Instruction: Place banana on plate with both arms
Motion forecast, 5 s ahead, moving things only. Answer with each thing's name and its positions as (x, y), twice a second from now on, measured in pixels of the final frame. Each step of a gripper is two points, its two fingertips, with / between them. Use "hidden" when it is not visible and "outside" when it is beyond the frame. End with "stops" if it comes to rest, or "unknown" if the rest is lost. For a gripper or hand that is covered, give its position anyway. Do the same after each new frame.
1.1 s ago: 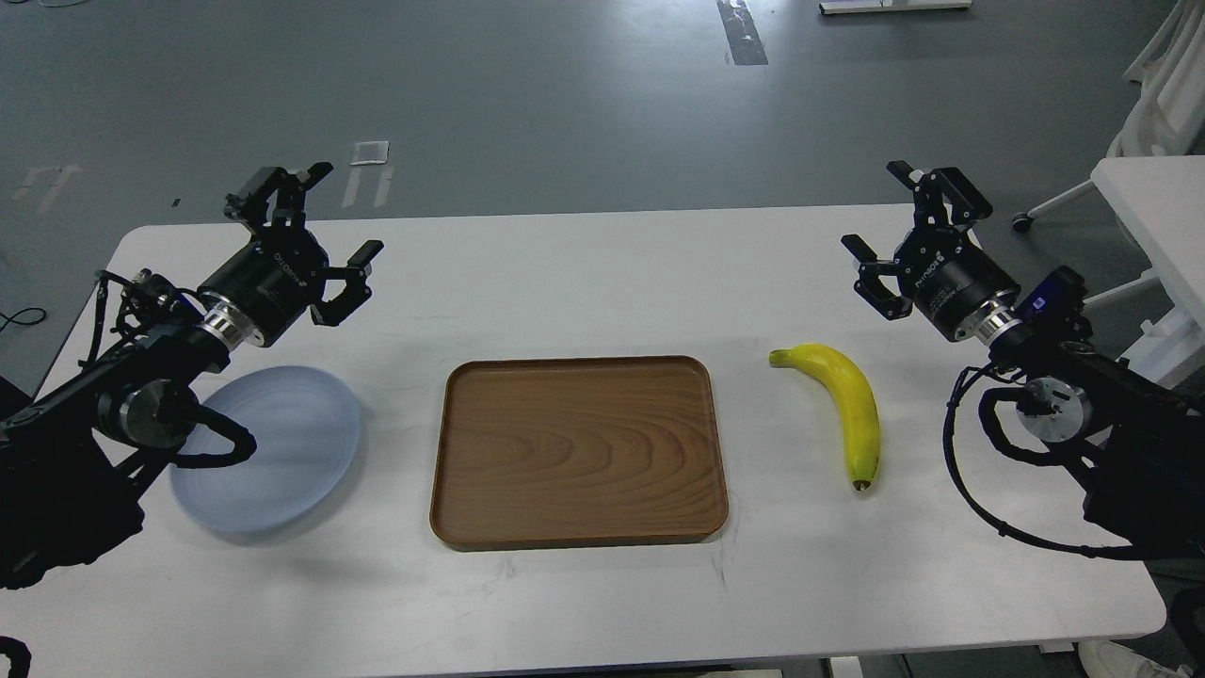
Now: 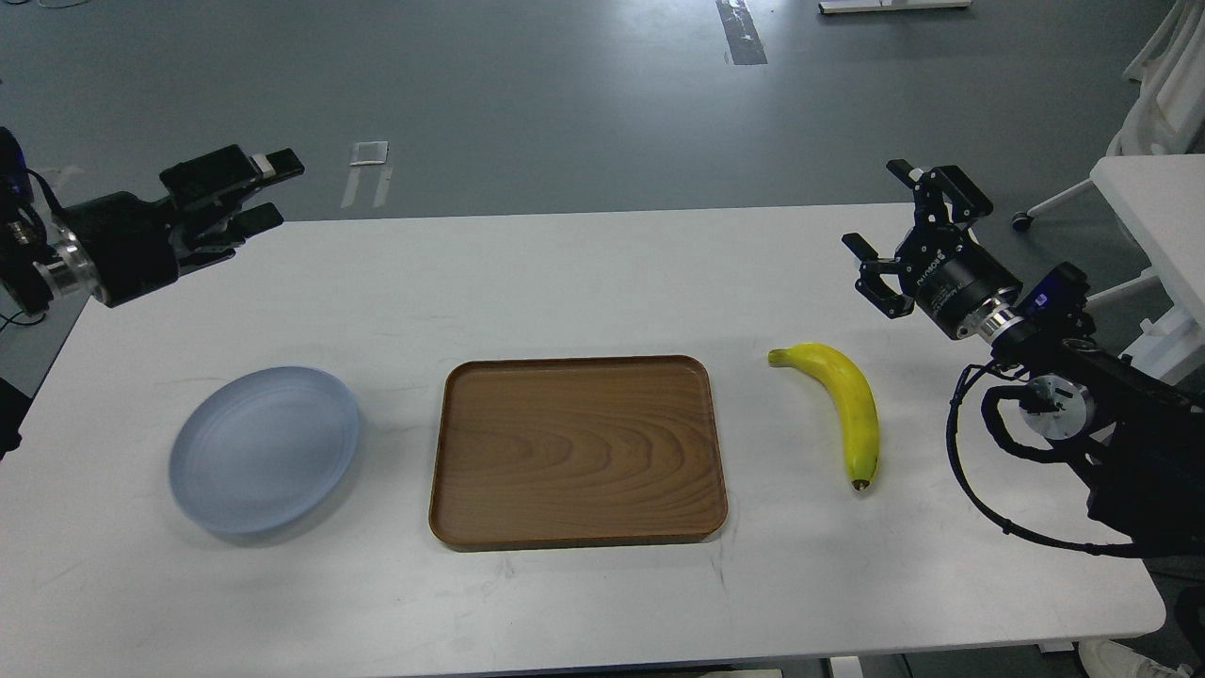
light blue plate: (265, 450) (265, 450) (265, 450) (265, 450) (266, 451) (297, 400) (415, 311) (562, 379) (578, 423) (594, 435) (601, 439)
robot's left gripper: (284, 145)/(272, 199) (251, 361)/(191, 355) (194, 422)/(130, 421) (192, 442)/(152, 443) (178, 444)/(178, 444) (187, 382)/(187, 382) (355, 236)/(355, 236) (491, 322)/(491, 322) (514, 375)/(514, 375) (530, 379)/(528, 378) (561, 327)/(505, 314)

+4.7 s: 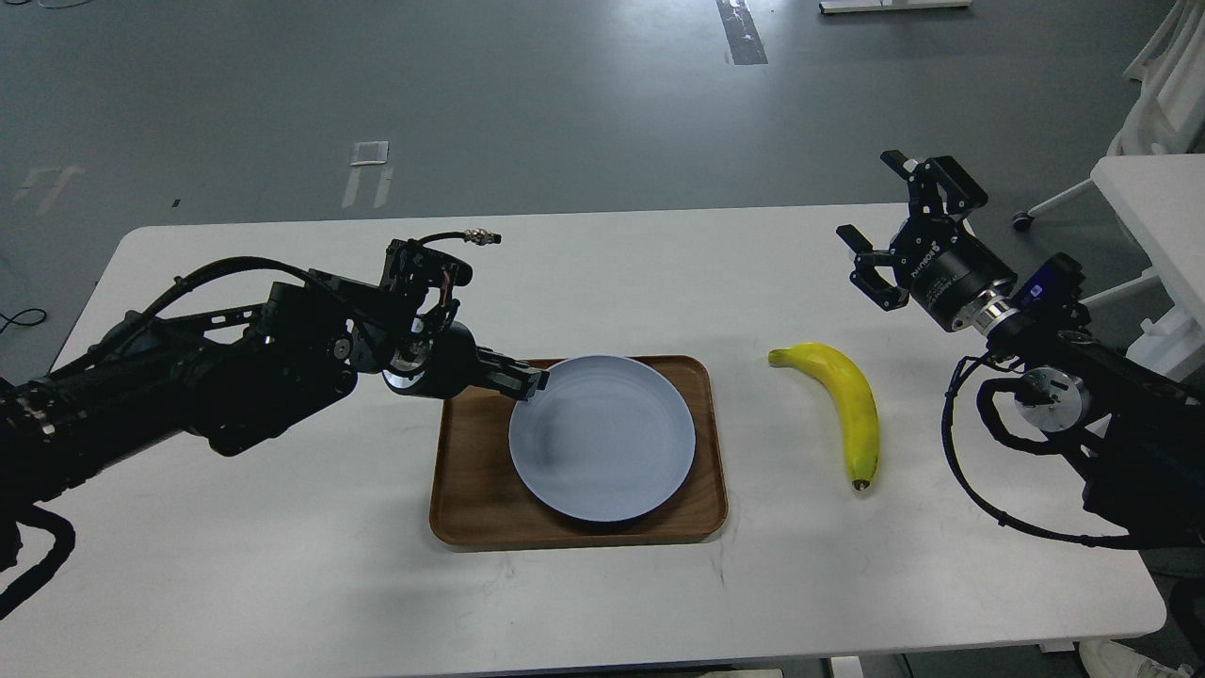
yellow banana: (845, 401) (845, 401) (845, 401) (845, 401) (845, 401) (846, 404) (848, 405) (779, 400) (687, 404) (614, 412) (608, 424)
robot's left gripper: (556, 385)/(501, 363) (530, 151)/(492, 195) (308, 61)/(362, 141) (299, 78)/(351, 156) (290, 64)/(343, 143) (275, 59)/(330, 139) (272, 58)/(327, 139) (271, 53)/(327, 134) (269, 50)/(326, 131) (254, 46)/(312, 127) (256, 47)/(314, 128)
robot's right gripper: (892, 156)/(847, 224) (896, 110)/(848, 184) (802, 166)/(822, 221) (798, 332)/(852, 323) (833, 390)/(888, 364) (820, 408)/(869, 382) (846, 407)/(850, 405) (754, 300)/(759, 297) (627, 384)/(632, 381) (604, 411)/(634, 398) (605, 358)/(660, 347)

